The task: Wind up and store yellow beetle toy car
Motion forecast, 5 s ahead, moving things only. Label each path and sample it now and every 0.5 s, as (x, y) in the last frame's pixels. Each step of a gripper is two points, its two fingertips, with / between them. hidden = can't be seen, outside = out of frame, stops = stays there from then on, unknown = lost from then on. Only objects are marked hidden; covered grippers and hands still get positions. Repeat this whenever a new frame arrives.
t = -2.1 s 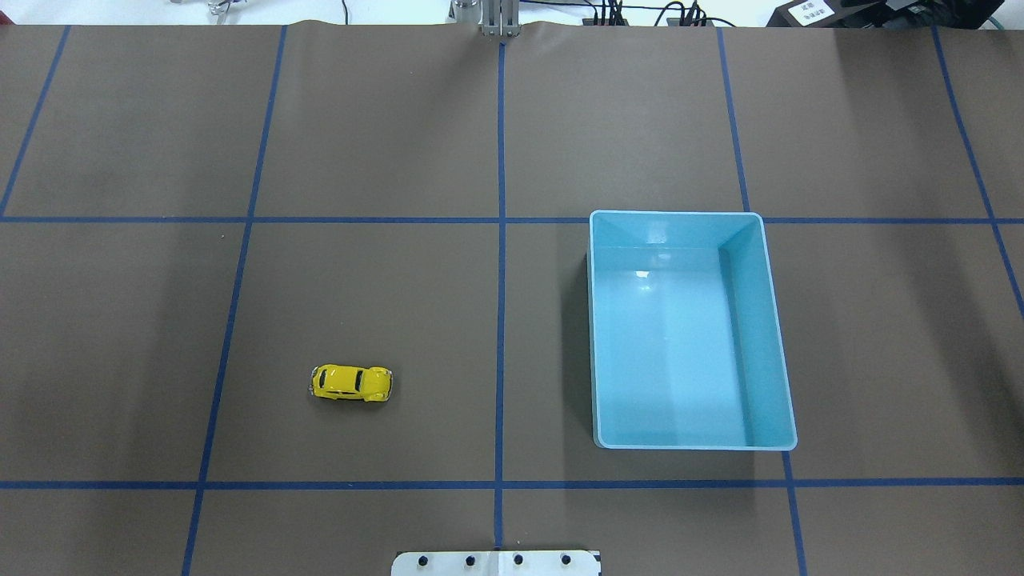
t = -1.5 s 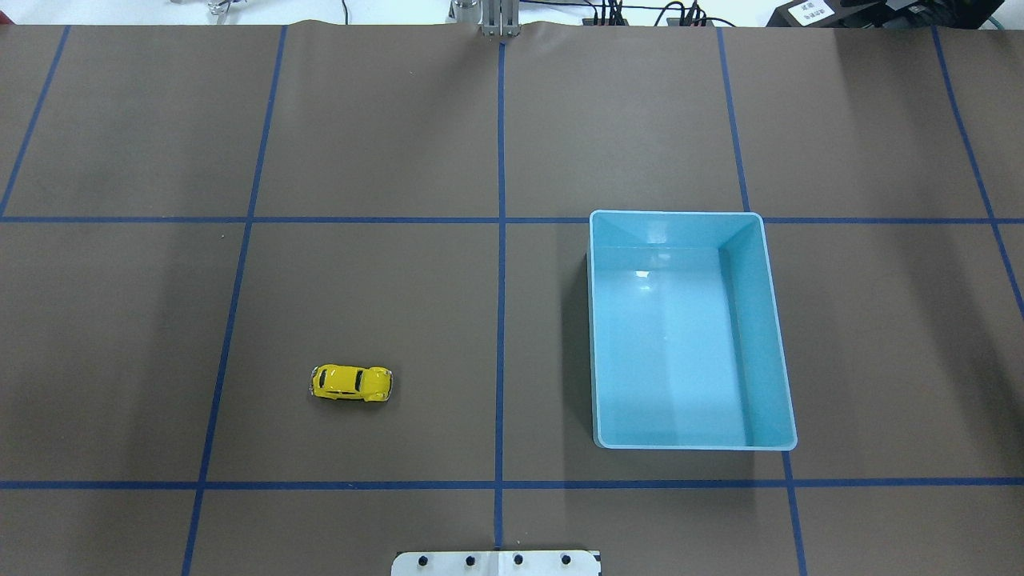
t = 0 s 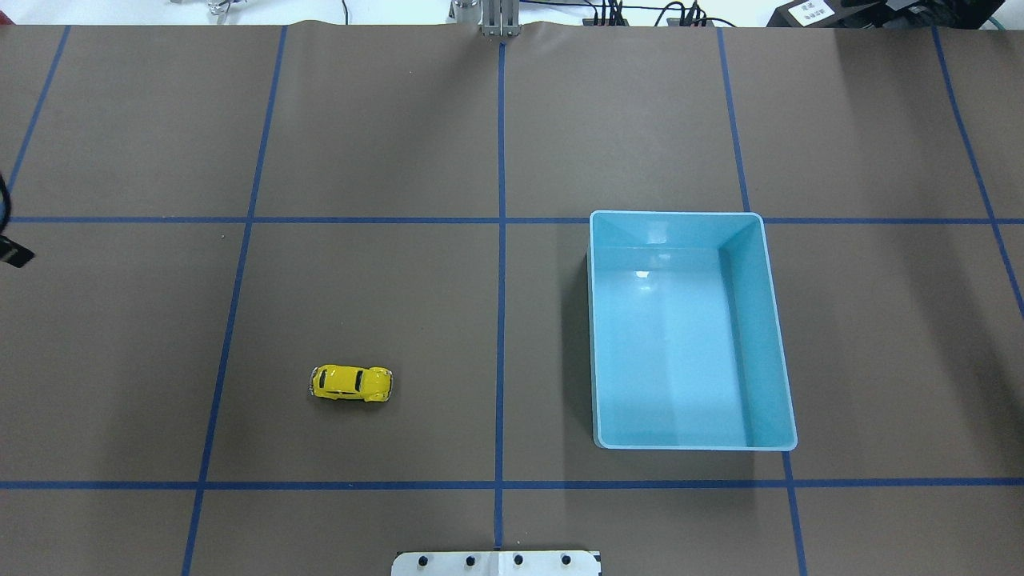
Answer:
robot's left gripper: outside/(23, 260) (171, 257)/(189, 313) (273, 289)/(280, 354) (329, 302)/(328, 366) (365, 345)/(360, 410) (376, 352)/(367, 417) (383, 358)/(373, 420) (386, 363)/(377, 421) (386, 362)/(378, 416) (383, 353)/(375, 405) (384, 354)/(377, 400)

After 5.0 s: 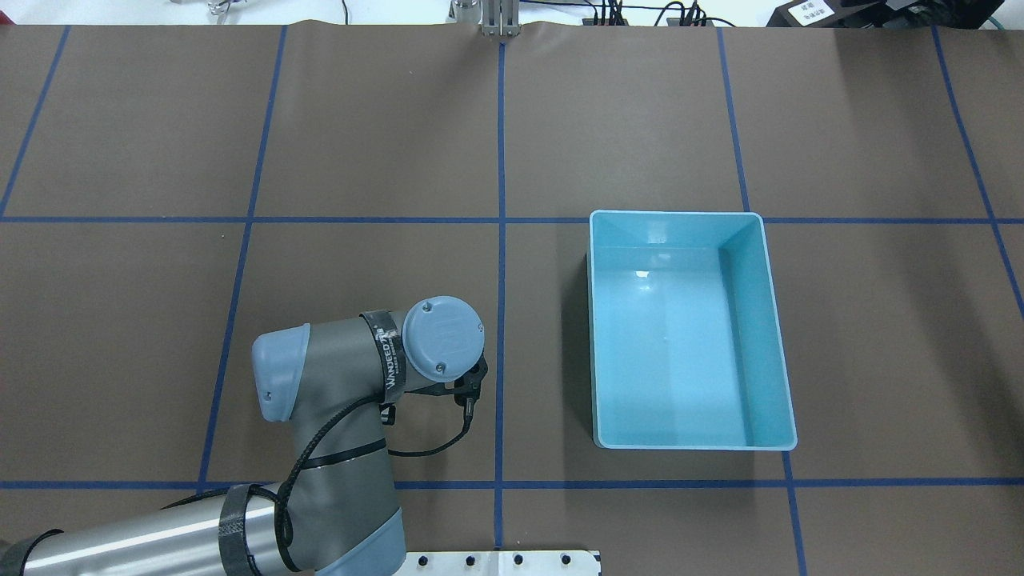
yellow beetle toy car: hidden hidden hidden hidden hidden hidden hidden hidden (269, 283) (252, 301) (246, 302)
robot's left gripper: (384, 353)/(377, 401) (383, 360)/(378, 400) (384, 359)/(378, 403) (385, 360)/(379, 403) (384, 360)/(378, 403) (383, 362)/(378, 401) (372, 333)/(368, 367) (315, 278)/(314, 313) (298, 264)/(294, 299) (275, 288)/(268, 321) (275, 287)/(266, 319)

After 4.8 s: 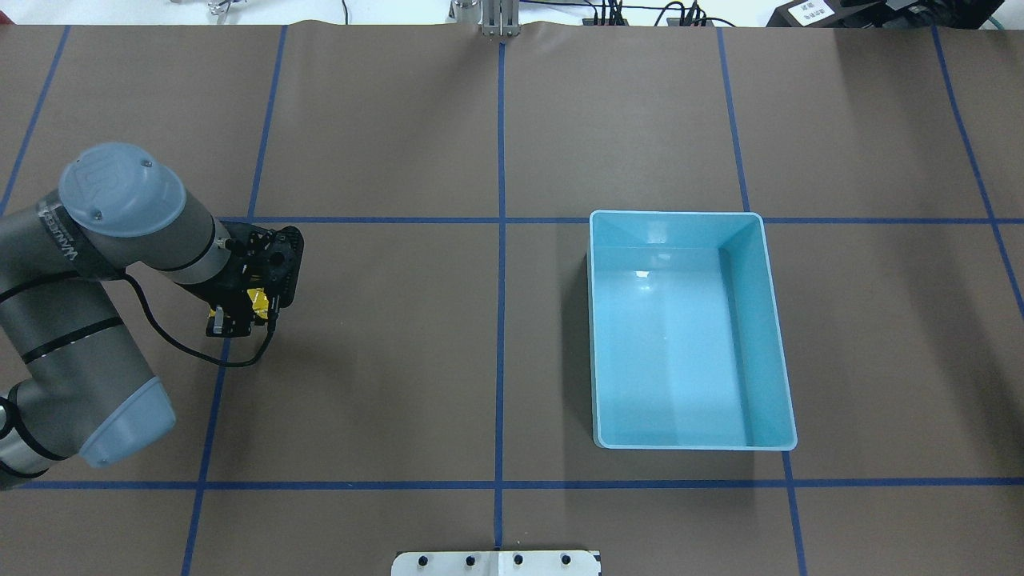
yellow beetle toy car: (245, 302) (248, 301) (248, 301) (248, 301) (244, 303) (239, 306) (231, 307) (220, 305) (208, 304) (198, 301) (186, 303)
robot's left gripper: (273, 288)/(265, 321) (276, 287)/(268, 318) (278, 287)/(270, 318) (278, 288)/(270, 319) (279, 290)/(270, 321) (274, 293)/(266, 324) (265, 296)/(257, 326) (256, 297)/(247, 327) (242, 294)/(234, 324) (231, 290)/(222, 320) (220, 295)/(210, 324)

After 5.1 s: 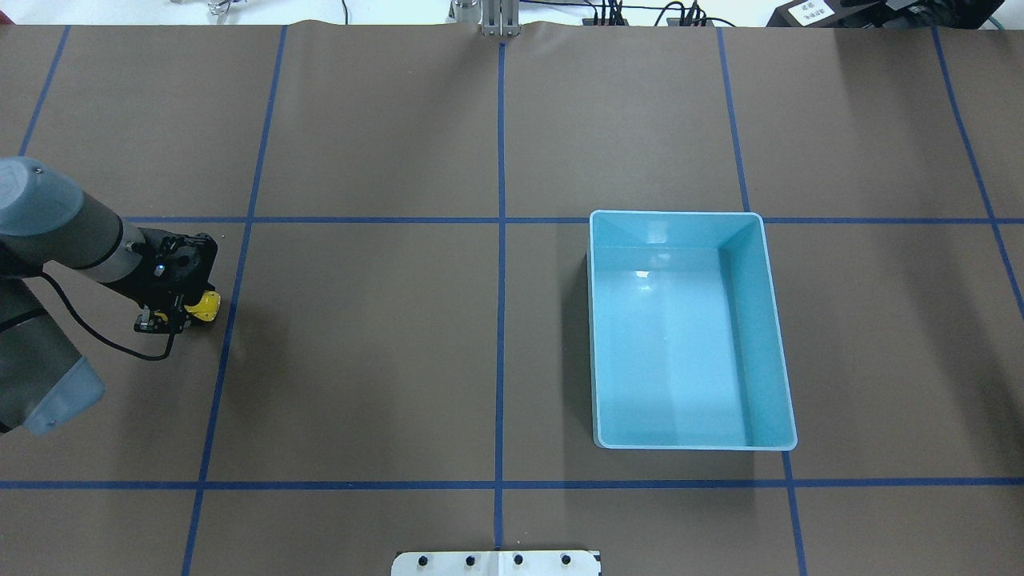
yellow beetle toy car: (184, 304) (178, 303) (174, 304) (164, 307) (154, 306) (142, 307) (135, 308) (127, 309) (120, 310) (116, 310) (109, 310)
robot's left gripper: (217, 294)/(207, 324) (212, 293)/(202, 322) (207, 295)/(196, 325) (198, 297)/(187, 327) (188, 297)/(177, 326) (179, 300)/(168, 329) (173, 300)/(162, 330) (162, 302)/(150, 331) (156, 303)/(144, 332) (150, 303)/(137, 332) (145, 304)/(132, 333)

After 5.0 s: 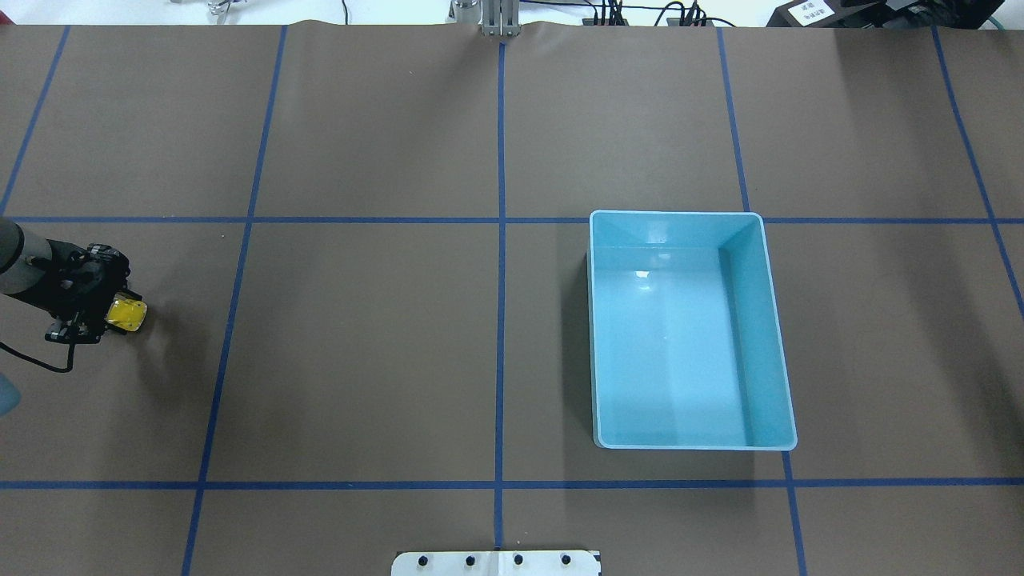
yellow beetle toy car: (109, 310) (107, 310) (101, 310) (99, 309) (95, 308) (137, 317) (279, 347) (407, 377) (528, 406) stops
robot's left gripper: (145, 304)/(132, 333) (144, 304)/(130, 333) (138, 304)/(124, 333) (136, 303)/(121, 332) (131, 302)/(117, 331) (127, 300)/(112, 331) (100, 264)/(75, 318) (37, 239)/(29, 295) outside/(6, 273) outside outside

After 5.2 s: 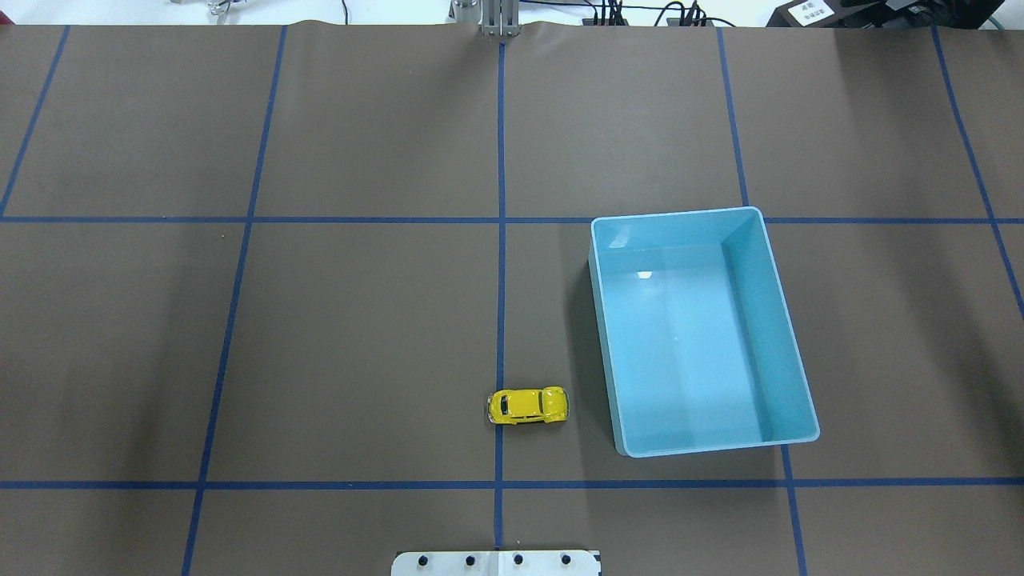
robot's right gripper: outside outside (918, 142)/(1002, 129) (740, 227)/(799, 183) (661, 310)/(693, 243) (600, 362)/(612, 289) (572, 441)/(575, 366) (567, 449)/(564, 376) (539, 433)/(537, 365) stops

